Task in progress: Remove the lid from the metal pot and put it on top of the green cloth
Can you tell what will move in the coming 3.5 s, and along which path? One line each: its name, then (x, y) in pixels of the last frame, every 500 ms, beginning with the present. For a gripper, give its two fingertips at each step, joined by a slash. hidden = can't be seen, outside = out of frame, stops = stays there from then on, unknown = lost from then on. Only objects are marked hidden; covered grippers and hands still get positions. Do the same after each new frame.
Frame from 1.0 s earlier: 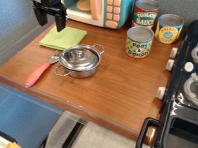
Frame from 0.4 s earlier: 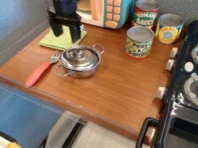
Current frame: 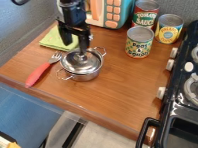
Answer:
round metal lid: (81, 62) (80, 63) (81, 62) (81, 61) (81, 60) (67, 36) (56, 32) (56, 34)
black robot gripper: (68, 45)/(84, 51) (75, 43)/(92, 51) (75, 48)/(89, 55) (76, 54)/(85, 58) (76, 60)/(81, 62) (62, 35)/(66, 36) (52, 31)/(56, 33) (52, 33)/(56, 35)

